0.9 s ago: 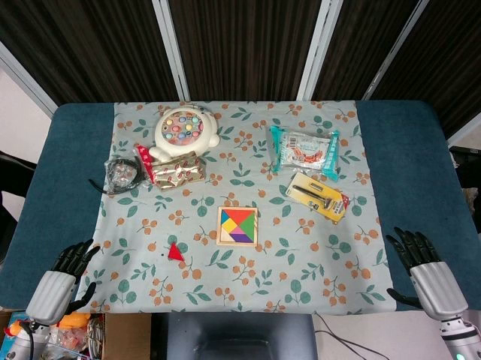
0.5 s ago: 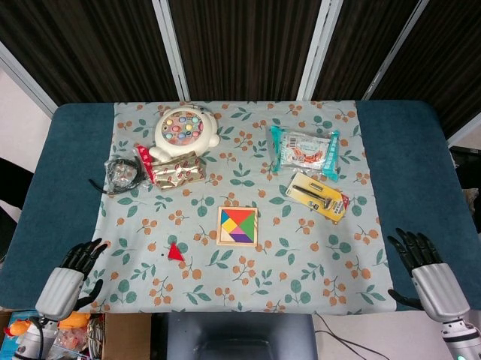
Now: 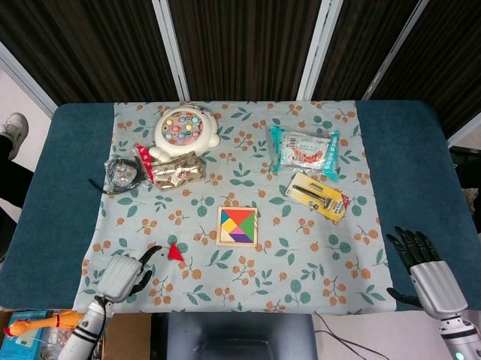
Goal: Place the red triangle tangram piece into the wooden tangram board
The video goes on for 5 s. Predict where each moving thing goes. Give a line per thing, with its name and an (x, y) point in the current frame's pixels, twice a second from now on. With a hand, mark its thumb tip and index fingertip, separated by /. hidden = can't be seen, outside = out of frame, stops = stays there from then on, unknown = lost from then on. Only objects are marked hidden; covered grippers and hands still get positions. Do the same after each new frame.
red triangle tangram piece: (175, 253) (175, 253) (175, 253) (175, 253) (174, 252) (173, 250) (173, 249) (179, 244) (199, 237) (215, 232) (227, 236)
left hand: (150, 272)/(162, 247) (177, 264)/(187, 247) (179, 261)/(188, 246) (179, 260)/(187, 246) (176, 258)/(184, 245) (174, 256)/(180, 243) (174, 254)/(178, 242) (180, 250)/(184, 237) (199, 243)/(203, 230) (215, 239)/(219, 226) (228, 242)/(232, 228)
right hand: (387, 289)/(386, 235) (389, 290)/(389, 235) (391, 290)/(392, 235) (392, 290)/(394, 234) (392, 290)/(393, 235) (391, 291)/(392, 236) (391, 291)/(392, 236) (390, 291)/(391, 236) (391, 293)/(391, 237) (393, 295)/(393, 239) (394, 298)/(393, 241)

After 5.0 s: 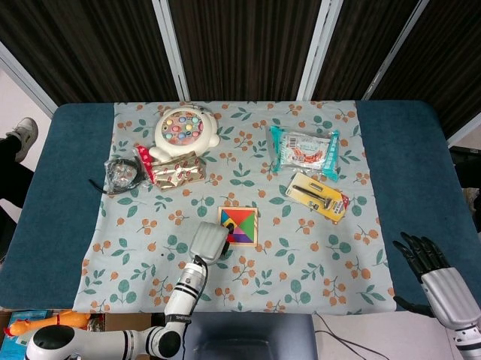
left hand: (228, 242)/(232, 228) (231, 241)/(234, 227) (231, 241)/(234, 227) (232, 241)/(234, 227) (231, 242)/(234, 228) (230, 242)/(233, 228) (228, 242)/(232, 228) (226, 242)/(229, 229) (225, 243)/(228, 229) (225, 243)/(229, 229) (216, 248)/(222, 231)

